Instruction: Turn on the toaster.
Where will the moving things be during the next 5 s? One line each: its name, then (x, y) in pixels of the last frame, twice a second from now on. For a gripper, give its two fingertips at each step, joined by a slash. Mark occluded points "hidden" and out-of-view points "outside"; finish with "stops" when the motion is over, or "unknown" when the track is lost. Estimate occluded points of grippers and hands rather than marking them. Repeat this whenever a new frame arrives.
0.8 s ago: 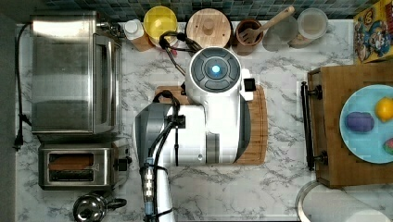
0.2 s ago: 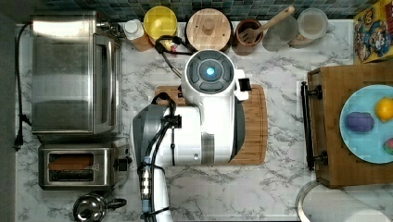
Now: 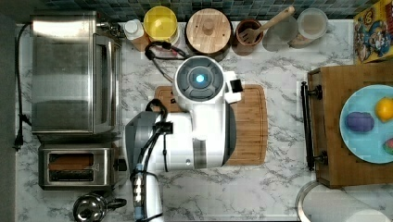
gripper: (198, 109)/(193, 106) (167, 125)/(162, 123) (139, 142)/(134, 141) (135, 160)/(130, 160) (129, 162)/(124, 162) (129, 159)/(124, 160) (123, 165)/(117, 166) (125, 165)/(120, 165) (130, 162)/(124, 163) (132, 160)/(127, 160) (132, 160)/(127, 160)

